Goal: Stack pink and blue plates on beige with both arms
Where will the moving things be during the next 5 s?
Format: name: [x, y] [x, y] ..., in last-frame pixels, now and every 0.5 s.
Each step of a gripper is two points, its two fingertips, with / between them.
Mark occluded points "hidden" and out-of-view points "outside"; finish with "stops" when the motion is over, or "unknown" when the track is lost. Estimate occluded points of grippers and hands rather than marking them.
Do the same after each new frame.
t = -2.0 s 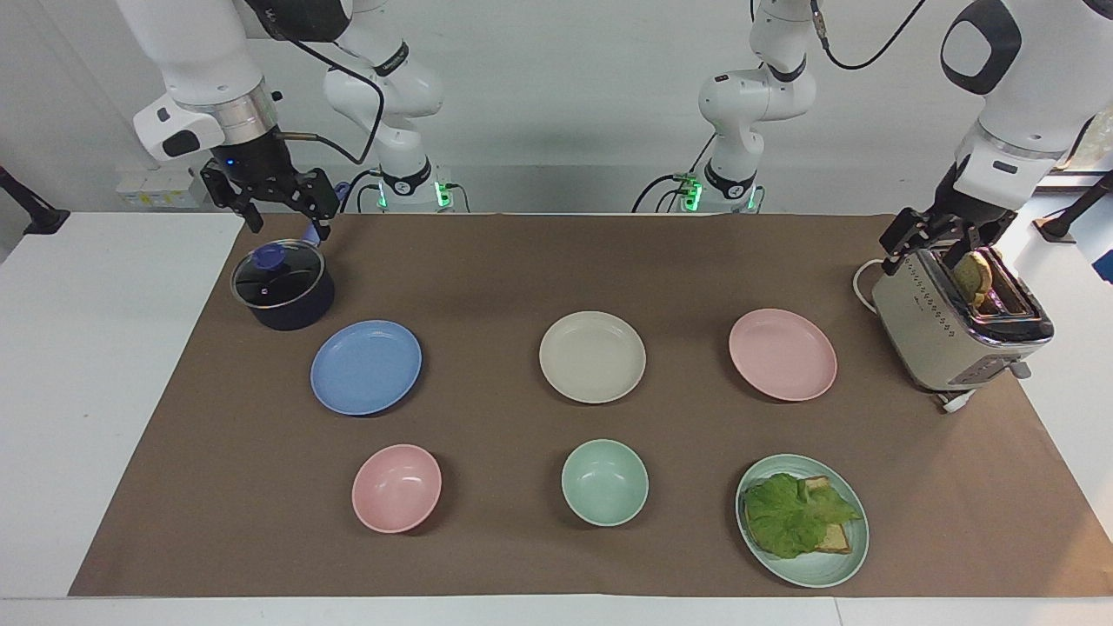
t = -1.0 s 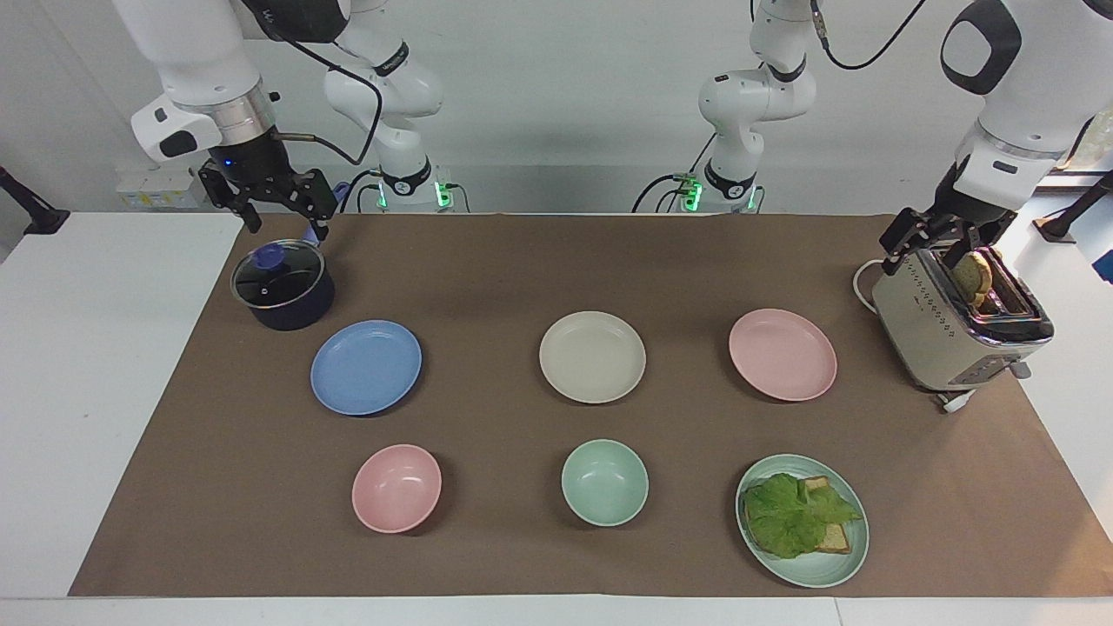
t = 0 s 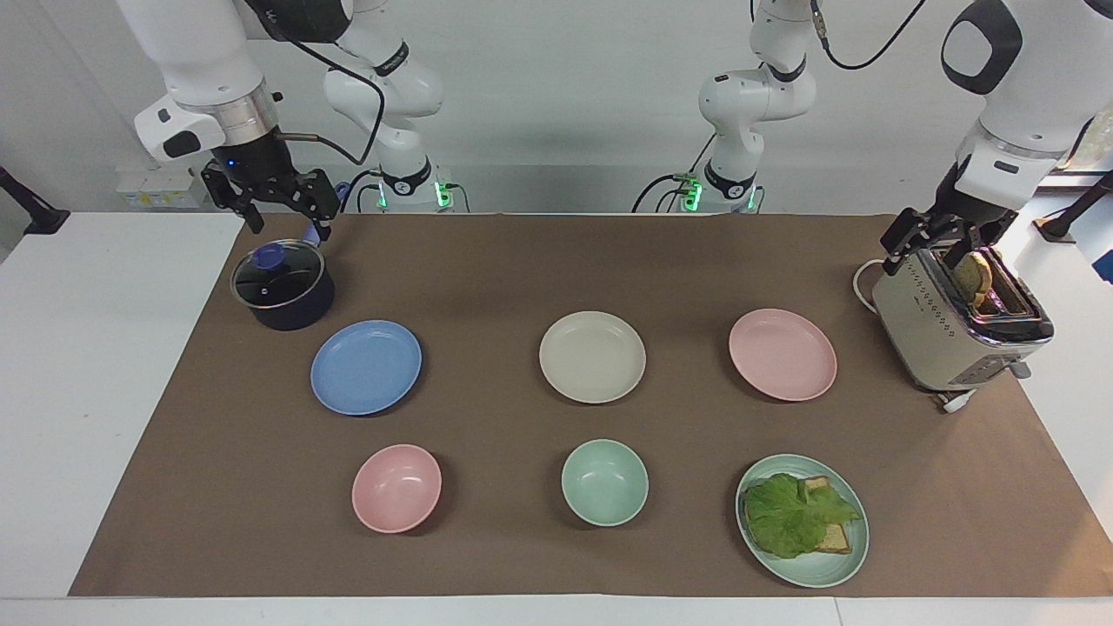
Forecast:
pink plate: [783, 355] [783, 355] [783, 355] [783, 355] [786, 352] [788, 334] [667, 340] [604, 350] [593, 355] stops
robot's left gripper: [894, 270]/[950, 262] [855, 321]/[903, 313] [828, 361]/[869, 351] [814, 348]/[848, 339] [825, 338]/[828, 337] [834, 313]/[836, 312] [726, 312]/[728, 311] [647, 338]/[651, 337] [675, 355]/[714, 343] [830, 338]/[879, 331] [867, 285]/[925, 280]
robot's right gripper: [261, 228]/[323, 235] [261, 228]/[323, 235] [261, 228]/[323, 235] [261, 228]/[323, 235] [261, 229]/[323, 235] [257, 231]/[320, 236] [240, 239]/[303, 243] [230, 244]/[293, 249] [220, 262]/[282, 265] [229, 324]/[282, 320] [260, 353]/[307, 347]

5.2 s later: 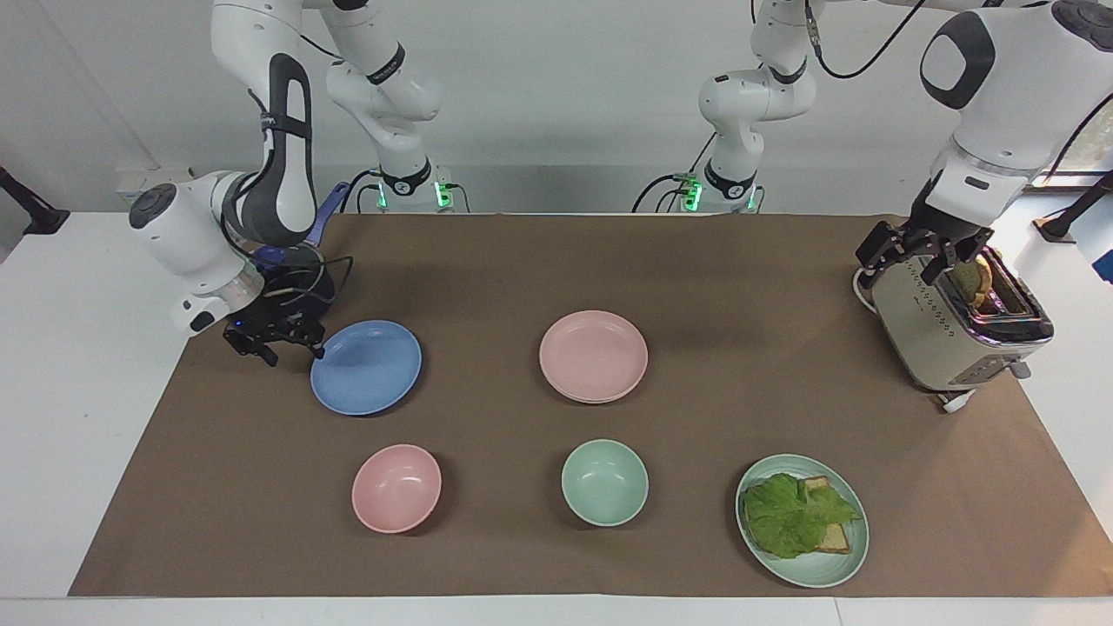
blue plate: [365, 367] [365, 367] [372, 364] [402, 354] [511, 332] [596, 336] [599, 349] stops
robot's right gripper: [276, 363]/[320, 356] [302, 372]/[335, 364] [321, 374]/[324, 373] [345, 354]/[347, 354] [466, 330]/[467, 330] [545, 338]/[546, 337] [548, 349]/[549, 349] [543, 351]/[544, 351] [529, 351]/[553, 348] [469, 348]/[517, 345] [353, 328]/[403, 332]

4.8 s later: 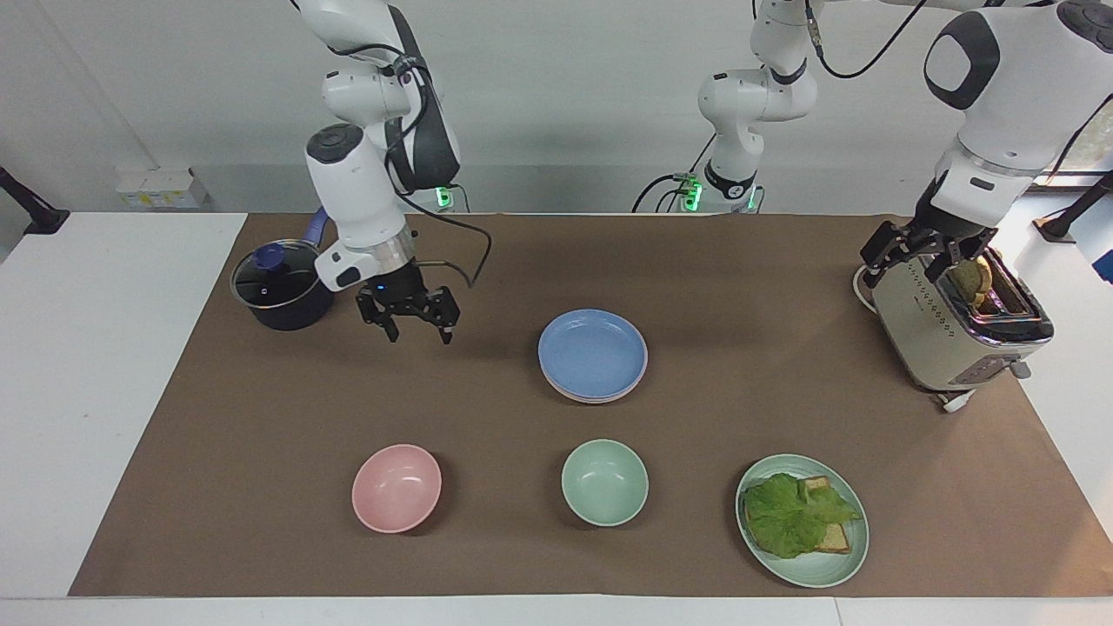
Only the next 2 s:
robot's right gripper: [396, 339]/[445, 341] [301, 300]/[353, 305] [247, 241]/[307, 248] [247, 230]/[307, 238] [248, 231]/[308, 239]

